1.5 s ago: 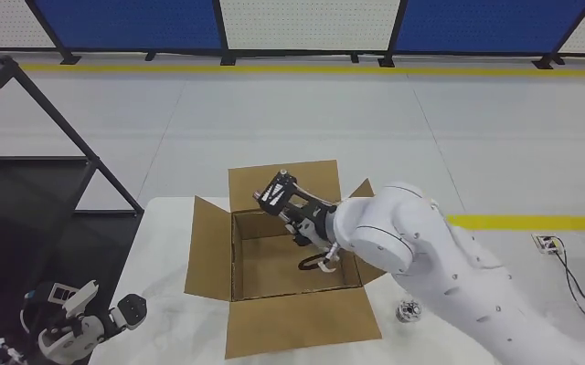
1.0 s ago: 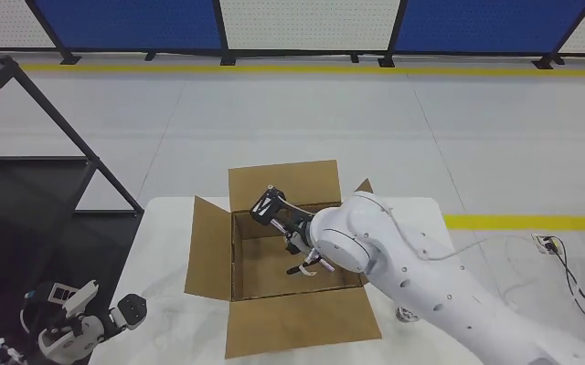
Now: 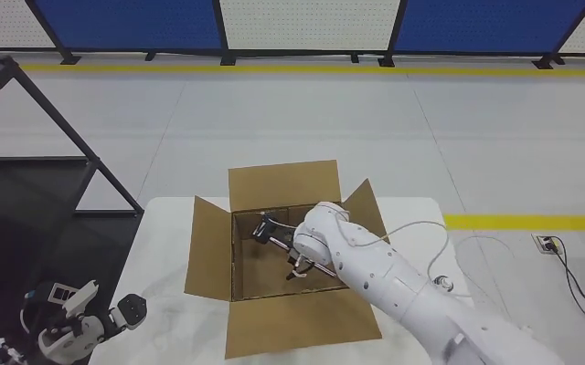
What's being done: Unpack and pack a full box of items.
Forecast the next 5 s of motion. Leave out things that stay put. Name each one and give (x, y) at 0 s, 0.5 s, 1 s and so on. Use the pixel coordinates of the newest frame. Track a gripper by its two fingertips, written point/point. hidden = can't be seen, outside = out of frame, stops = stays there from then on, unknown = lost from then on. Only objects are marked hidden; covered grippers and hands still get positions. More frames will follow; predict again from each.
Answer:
robot's right gripper: (291, 254)/(293, 251) (296, 265)/(298, 262) (291, 270)/(301, 254) (283, 241)/(298, 221) (273, 245)/(297, 204) (304, 266)/(347, 215) (330, 262)/(378, 217) (377, 259)/(430, 219) (413, 329)/(460, 293) (395, 337)/(436, 308) (387, 327)/(427, 303)

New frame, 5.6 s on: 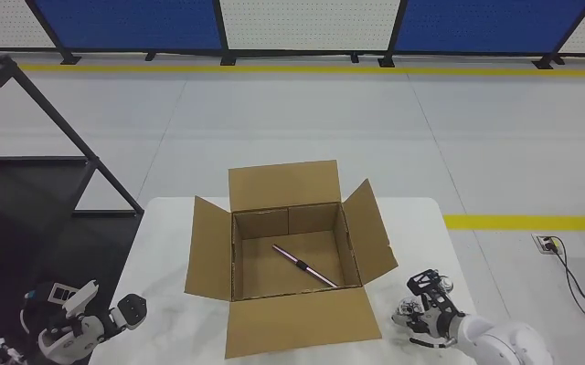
round silver metal part: (409, 310) (424, 298) (439, 285) (373, 253) (324, 230) (310, 230) (302, 235) (297, 238) (298, 239) hidden (300, 238)
robot's right gripper: (391, 320)/(426, 301) (407, 311)/(421, 303) (430, 297)/(446, 283) (366, 267)/(381, 244) (302, 236)/(320, 217) (289, 239)/(306, 223) (273, 243)/(289, 233) (284, 239)/(300, 233) (282, 240)/(303, 233) (266, 238)/(310, 222) (273, 230)/(320, 208)

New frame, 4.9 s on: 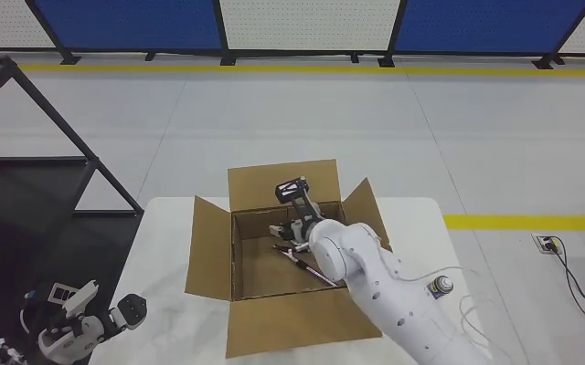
blue spray can: (438, 288) hidden (438, 288) (438, 288) (438, 288) (438, 288) (438, 288) (440, 279) (419, 252) (372, 235) (339, 238)
robot's right gripper: (267, 229)/(313, 209) (330, 213)/(381, 196) (409, 230)/(459, 230) (427, 268)/(478, 277) (427, 268)/(478, 277) (430, 286)/(484, 285) (419, 286)/(468, 285) (435, 278)/(449, 278) (425, 246)/(441, 239) (350, 235)/(367, 226) (348, 237)/(365, 227)

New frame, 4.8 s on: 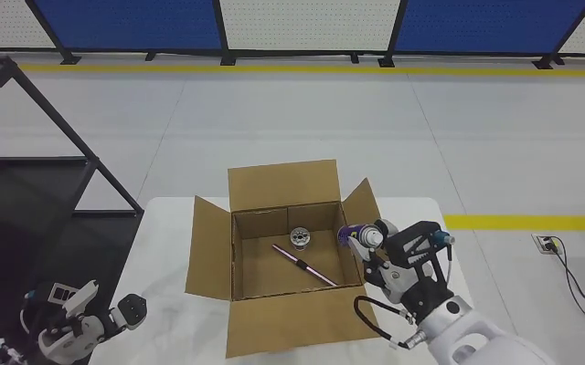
blue spray can: (360, 236) (308, 240) hidden hidden hidden hidden hidden hidden (318, 248) stops
robot's left gripper: (145, 303)/(90, 284) (145, 303)/(90, 283) (145, 303)/(90, 284) (145, 303)/(90, 283) (145, 303)/(90, 284) (145, 303)/(90, 283) (145, 303)/(91, 283) (147, 301)/(92, 282) (144, 329)/(92, 317) (134, 304)/(86, 287) (138, 302)/(95, 284)
robot's right gripper: (351, 235)/(368, 226) (297, 244)/(312, 232) (299, 243)/(312, 235) (303, 245)/(316, 237) (306, 242)/(318, 237) (306, 242)/(323, 236) (291, 245)/(338, 230) (324, 249)/(384, 220) (370, 231)/(415, 222) (370, 229)/(400, 232) (357, 244)/(380, 248)

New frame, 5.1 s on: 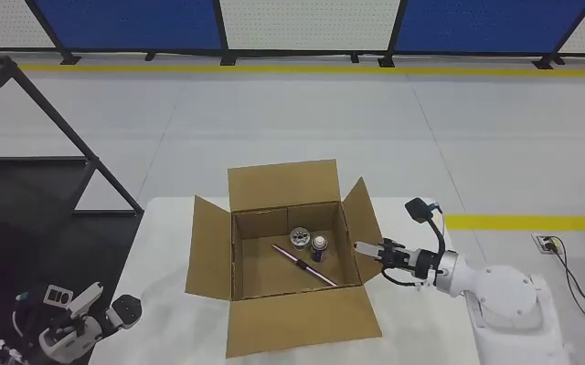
cardboard box: (291, 255) (284, 257) (277, 259) (271, 260) (275, 262) stops
pink metal rod: (304, 266) (295, 273) (285, 279) (275, 285) stops
round silver metal part: (300, 238) (295, 239) (289, 240) stops
blue spray can: (318, 248) (313, 249) (308, 249) (303, 250) (304, 253) (304, 253) (304, 253) (304, 253) hidden hidden hidden
robot's left gripper: (139, 303)/(95, 285) (141, 305)/(97, 288) (142, 305)/(99, 288) (143, 302)/(101, 285) (139, 298)/(100, 278) (153, 281)/(119, 256) (161, 281)/(131, 255) (192, 271)/(169, 242) (224, 266)/(213, 232) (228, 266)/(219, 232) (242, 263)/(243, 227)
robot's right gripper: (355, 245)/(379, 248) (352, 252)/(360, 253) (355, 256)/(355, 257) (364, 252)/(364, 252) (356, 255)/(372, 256) (334, 248)/(348, 249) (334, 248)/(347, 250) (318, 248)/(325, 254) (296, 243)/(310, 254) (294, 243)/(308, 256) (285, 246)/(303, 260)

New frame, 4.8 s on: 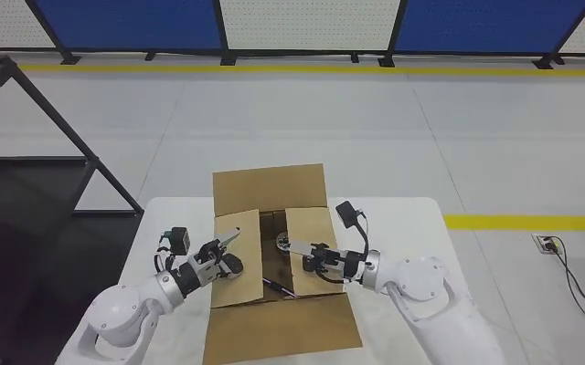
robot's left gripper: (238, 263)/(237, 227) (242, 264)/(244, 227) (244, 267)/(248, 230) (243, 259)/(238, 220) (224, 251)/(206, 215) (158, 248)/(122, 216) (150, 241)/(122, 208) (159, 205)/(139, 169) (157, 200)/(137, 163) (183, 192)/(178, 159) (205, 185)/(202, 155)
robot's right gripper: (289, 244)/(305, 257) (280, 247)/(301, 261) (278, 249)/(302, 262) (277, 248)/(301, 258) (295, 263)/(304, 262) (360, 329)/(343, 297) (368, 331)/(347, 305) (386, 345)/(376, 340) (376, 361)/(365, 353) outside/(334, 363) (358, 363)/(330, 351)

